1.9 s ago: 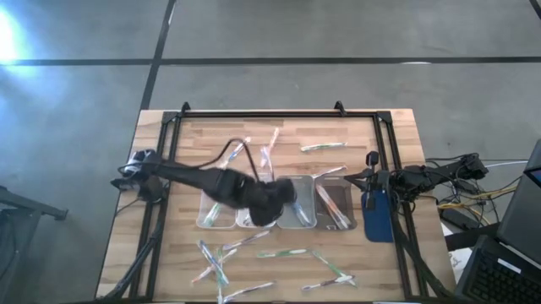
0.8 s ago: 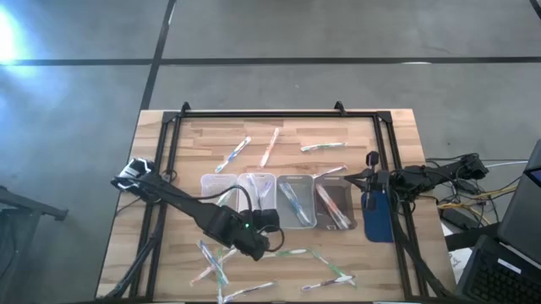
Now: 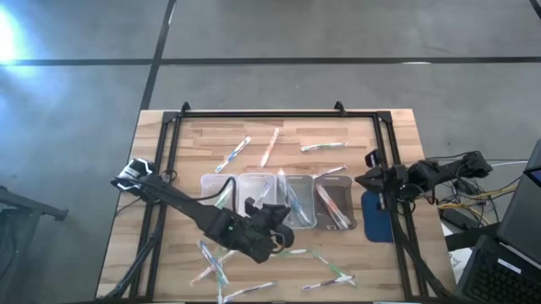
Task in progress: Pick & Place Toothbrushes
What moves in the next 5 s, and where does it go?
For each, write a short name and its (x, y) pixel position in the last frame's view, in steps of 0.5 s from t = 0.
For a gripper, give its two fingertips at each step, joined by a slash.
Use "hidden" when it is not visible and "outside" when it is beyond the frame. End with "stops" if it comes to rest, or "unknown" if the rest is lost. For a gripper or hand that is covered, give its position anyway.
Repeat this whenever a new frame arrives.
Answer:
purple wrapped toothbrush: (285, 191) (292, 195) (295, 197) (294, 196) (294, 196) (294, 195) (296, 195) (298, 195) (301, 195) (303, 198) (306, 205)
robot's left gripper: (290, 207)/(288, 205) (297, 211)/(296, 209) (297, 211)/(296, 210) (297, 211)/(295, 209) (297, 211)/(295, 209) (299, 211)/(297, 209) (298, 210)/(296, 209) (299, 213)/(296, 211) (291, 203)/(286, 205) (268, 200)/(269, 210) (267, 204)/(270, 213)
robot's right gripper: (355, 179)/(355, 179) (339, 187)/(339, 187) (314, 197)/(313, 192) (304, 211)/(301, 199) (296, 212)/(293, 200) (291, 206)/(289, 198) (291, 203)/(290, 202) (291, 203)/(290, 202) (297, 199)/(296, 198) (301, 199)/(300, 199) (304, 212)/(304, 211)

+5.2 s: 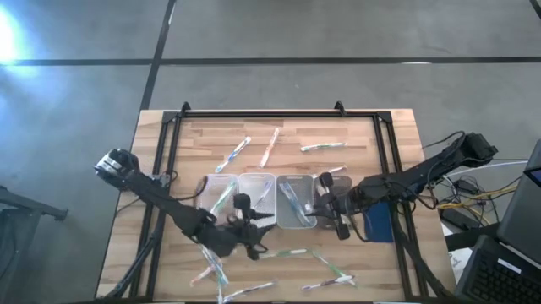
purple wrapped toothbrush: (307, 209) (303, 209) (304, 208) (304, 207) (304, 206) (304, 206) (304, 205) (304, 201) (289, 184) (265, 168) (256, 167)
robot's left gripper: (274, 213)/(276, 223) (283, 204)/(285, 214) (292, 199)/(292, 210) (300, 202)/(300, 213) (308, 200)/(308, 211) (309, 203)/(309, 209) (309, 205)/(309, 207) (308, 203)/(308, 205) (291, 182)/(292, 184) (265, 159)/(267, 161) (258, 155)/(259, 157)
robot's right gripper: (304, 213)/(304, 213) (298, 213)/(298, 212) (298, 212)/(298, 212) (297, 208)/(297, 207) (297, 208)/(297, 207) (297, 208)/(297, 207) (297, 209)/(297, 207) (308, 210)/(306, 198) (325, 194)/(324, 181) (326, 191)/(325, 181) (326, 190)/(325, 182)

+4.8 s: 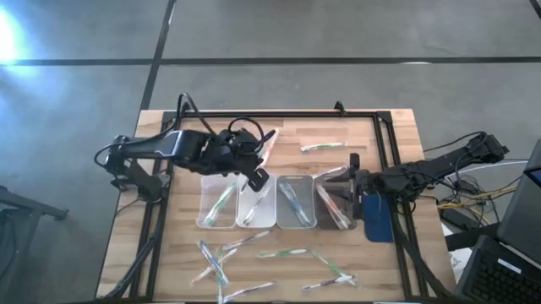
purple wrapped toothbrush: (256, 166) (256, 167) (255, 178) (256, 183) (256, 187) (256, 191) (257, 193) (258, 195) stops
robot's left gripper: (260, 157)/(262, 158) (261, 160)/(263, 162) (261, 175)/(262, 176) (261, 187)/(262, 188) (263, 194)/(264, 195) (263, 194)/(264, 195) (262, 199)/(264, 200) (261, 196)/(265, 200) (258, 198)/(265, 205) (259, 194)/(265, 201) (259, 193)/(265, 201)

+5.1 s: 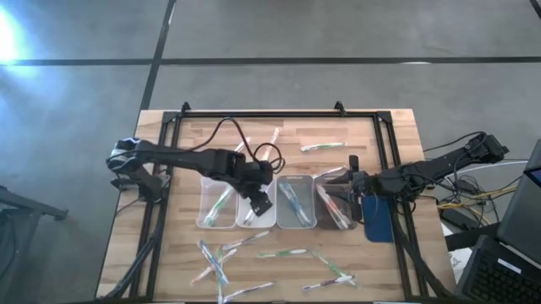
robot's left gripper: (260, 195)/(265, 203) (269, 212)/(271, 222) (280, 227)/(280, 239) (284, 244)/(283, 256) (285, 242)/(285, 253) (285, 244)/(285, 255) (284, 247)/(284, 258) (282, 250)/(282, 261) (281, 246)/(280, 257) (284, 246)/(284, 257) (287, 248)/(287, 259)

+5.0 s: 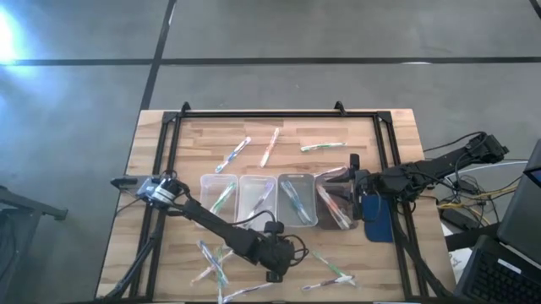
green wrapped toothbrush: (283, 253) (283, 253) (283, 253) (283, 253) (283, 253) (283, 253) (283, 251) (285, 244) (270, 214) (233, 189) (222, 191)
robot's left gripper: (287, 248)/(287, 259) (284, 239)/(284, 250) (291, 248)/(291, 258) (293, 247)/(293, 257) (287, 247)/(288, 255) (287, 251)/(287, 253) (289, 253)/(289, 254) (290, 242)/(290, 243) (278, 211)/(278, 212) (242, 180)/(243, 181) (225, 173)/(227, 174)
robot's right gripper: (326, 190)/(326, 182) (326, 189)/(326, 184) (326, 188)/(326, 185) (326, 190)/(326, 183) (326, 191)/(326, 182) (326, 192)/(326, 181) (326, 192)/(326, 182) (326, 190)/(326, 183) (326, 189)/(326, 185) (326, 187)/(326, 185) (337, 183)/(336, 181)

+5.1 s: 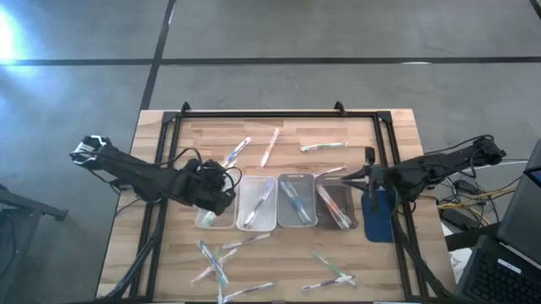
robot's left gripper: (224, 175)/(225, 176) (223, 184)/(225, 184) (222, 190)/(224, 191) (224, 192)/(225, 193) (227, 193)/(228, 194) (230, 190)/(234, 194) (225, 187)/(232, 193) (228, 201)/(234, 209) (232, 187)/(238, 195) (230, 172)/(235, 181) (225, 151)/(232, 159)
robot's right gripper: (341, 182)/(341, 180) (354, 178)/(353, 173) (353, 180)/(352, 172) (353, 182)/(352, 171) (353, 183)/(352, 170) (353, 182)/(352, 171) (353, 181)/(352, 172) (352, 180)/(352, 174) (352, 176)/(352, 173) (353, 170)/(353, 167) (345, 141)/(346, 139)

